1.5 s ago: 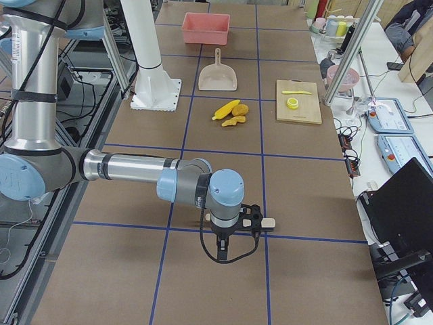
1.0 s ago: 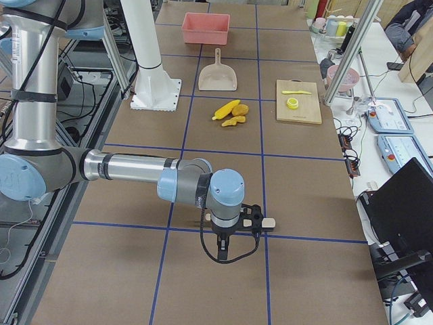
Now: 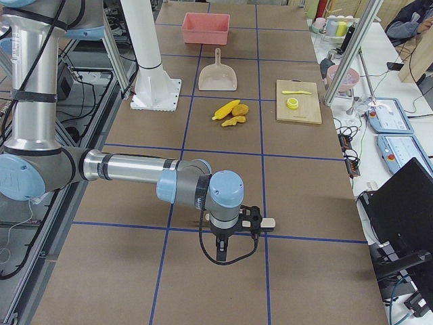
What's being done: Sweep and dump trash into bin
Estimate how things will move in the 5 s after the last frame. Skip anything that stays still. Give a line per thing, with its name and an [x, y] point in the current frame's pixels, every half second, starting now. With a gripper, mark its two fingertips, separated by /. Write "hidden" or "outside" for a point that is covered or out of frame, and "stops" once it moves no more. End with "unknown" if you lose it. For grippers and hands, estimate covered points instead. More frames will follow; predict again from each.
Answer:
robot's left gripper: outside/[243, 4] outside/[238, 3] outside outside outside/[229, 1] [236, 2]/[227, 6] outside/[230, 1] [245, 5]/[233, 9] [246, 21]/[233, 23] [243, 32]/[229, 32] [244, 38]/[231, 38]
robot's right gripper: [222, 229]/[221, 255] [222, 229]/[221, 255] [223, 228]/[222, 255] [225, 226]/[224, 253] [227, 215]/[225, 240] [226, 207]/[224, 229] [221, 209]/[220, 231] [222, 215]/[222, 237] [223, 214]/[222, 235] [222, 211]/[221, 231] [220, 210]/[220, 230]

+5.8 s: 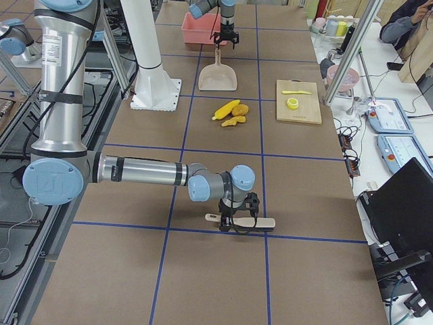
beige hand brush: [244, 223] [245, 220] [248, 216] [254, 208] [260, 201] [260, 195] [259, 192] [259, 192] [259, 192] [259, 191] [256, 181]
beige dustpan: [218, 74] [218, 74] [218, 74] [218, 74] [218, 74] [220, 73] [223, 73] [228, 77] [233, 81] [235, 83] [235, 85]
robot's left gripper: [233, 52]/[219, 52] [227, 56]/[214, 56] [225, 60]/[212, 59] [225, 63]/[212, 62] [225, 65]/[213, 64] [221, 64]/[216, 63] [224, 61]/[219, 61] [229, 64]/[224, 63] [234, 66]/[230, 66] [236, 69]/[231, 69] [235, 72]/[230, 72]
robot's right gripper: [221, 212]/[222, 229] [221, 219]/[221, 225] [224, 216]/[224, 222] [229, 211]/[229, 217] [235, 199]/[236, 205] [235, 192]/[235, 198] [234, 192]/[235, 198] [234, 192]/[235, 198] [234, 192]/[235, 198] [234, 192]/[235, 198] [234, 184]/[234, 190]

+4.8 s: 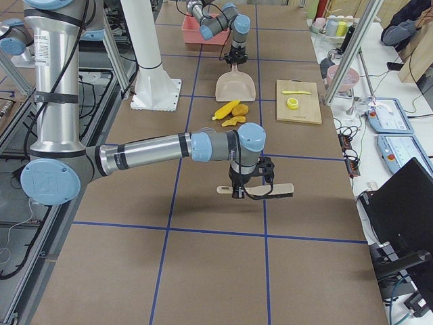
beige hand brush: [258, 190] [254, 170] [249, 150] [244, 136] [240, 131] [237, 129] [234, 129] [233, 124] [232, 118] [233, 114] [237, 114]
robot's right gripper: [234, 190]/[235, 196] [231, 172]/[232, 178] [226, 145]/[226, 150] [224, 135]/[224, 140] [220, 129]/[221, 134] [219, 130]/[219, 135] [217, 129]/[217, 133] [216, 119]/[216, 124] [212, 114]/[211, 119] [216, 111]/[216, 115] [219, 110]/[219, 115]

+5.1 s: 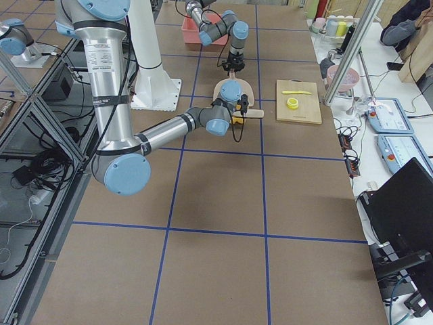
beige hand brush: [237, 114] [239, 109] [241, 104] [235, 108] [228, 115] [225, 119] [223, 122] [222, 116] [222, 110] [224, 101] [226, 92]
yellow toy corn cob: hidden hidden hidden hidden [226, 110] [226, 109] [227, 108] [226, 104] [225, 100] hidden hidden
brown toy potato: [240, 110] [240, 110] [240, 110] [240, 110] [240, 110] [240, 110] [240, 110] [243, 107] [246, 103] [246, 100] [246, 97]
robot's right gripper: [219, 110]/[218, 115] [220, 109]/[220, 114] [222, 104]/[223, 109] [220, 105]/[220, 110] [209, 113]/[210, 118] [203, 125]/[203, 129] [205, 120]/[205, 125] [205, 117]/[205, 121] [205, 107]/[205, 111] [206, 96]/[206, 101] [209, 89]/[209, 94]

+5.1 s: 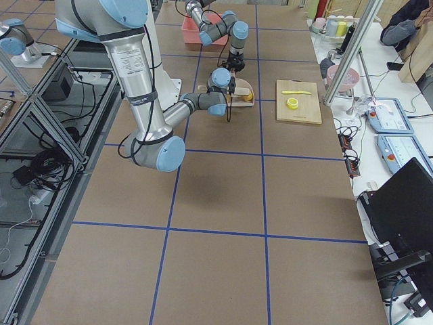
beige hand brush: [226, 91] [222, 95] [218, 100] [221, 108] [226, 118] [235, 129] [244, 141] [240, 156] [235, 170] [233, 181] [235, 180]
beige dustpan: [234, 91] [238, 90] [243, 88] [248, 82] [254, 73] [257, 57] [259, 39] [259, 26] [260, 13] [258, 4] [251, 3]
yellow toy corn cob: hidden hidden [229, 95] [234, 89] [241, 81] [245, 63] [249, 44] [253, 31] [257, 19] [258, 9] [253, 5]
brown toy potato: [246, 96] [250, 94] [254, 91] [259, 83] [265, 73] [267, 56] [267, 37] [266, 24] [264, 11] [263, 1] hidden
toy ginger root: hidden hidden [236, 92] [241, 85] [248, 76] [252, 59] [255, 41] [256, 27] [258, 14] [258, 5] hidden
robot's left gripper: [233, 78]/[228, 78] [235, 79]/[230, 79] [238, 79]/[233, 79] [243, 76]/[238, 76] [247, 68]/[242, 68] [249, 53]/[244, 53] [246, 35]/[242, 36] [245, 22]/[241, 23] [244, 14]/[241, 15] [236, 11]/[234, 12] [227, 7]/[225, 8]
robot's right gripper: [210, 88]/[209, 93] [209, 89]/[209, 93] [199, 96]/[199, 101] [203, 100]/[202, 105] [207, 109]/[206, 114] [216, 123]/[215, 129] [224, 139]/[224, 144] [230, 154]/[231, 160] [221, 168]/[222, 174] [206, 185]/[206, 190] [210, 180]/[210, 185]

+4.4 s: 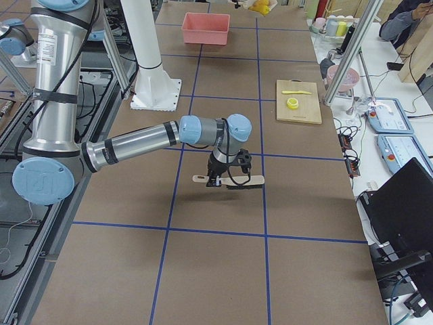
beige hand brush: [232, 181] [234, 180] [236, 179] [237, 179] [237, 180] [238, 180] [241, 180] [243, 180] stops
beige dustpan: [260, 4] [253, 3] [246, 2] [239, 1] [236, 1] [233, 1] [230, 1] [227, 2] [223, 2] [219, 2] [214, 2]
yellow toy corn cob: [259, 9] [255, 6] [250, 3] [246, 1] [243, 1] [241, 1] [238, 1] [233, 2] [227, 3] [220, 3] [214, 3]
robot's left gripper: [238, 12]/[236, 13] [229, 9]/[227, 10] [223, 4]/[221, 5] [218, 1]/[217, 3] [213, 0]/[212, 2] outside outside outside outside outside outside
robot's right gripper: [208, 180]/[209, 186] [207, 184]/[207, 189] [214, 173]/[214, 178] [215, 176]/[215, 181] [214, 177]/[214, 182] [216, 178]/[216, 183] [220, 177]/[220, 182] [223, 178]/[223, 183] [225, 177]/[225, 182] [225, 175]/[226, 183] [229, 169]/[230, 182]

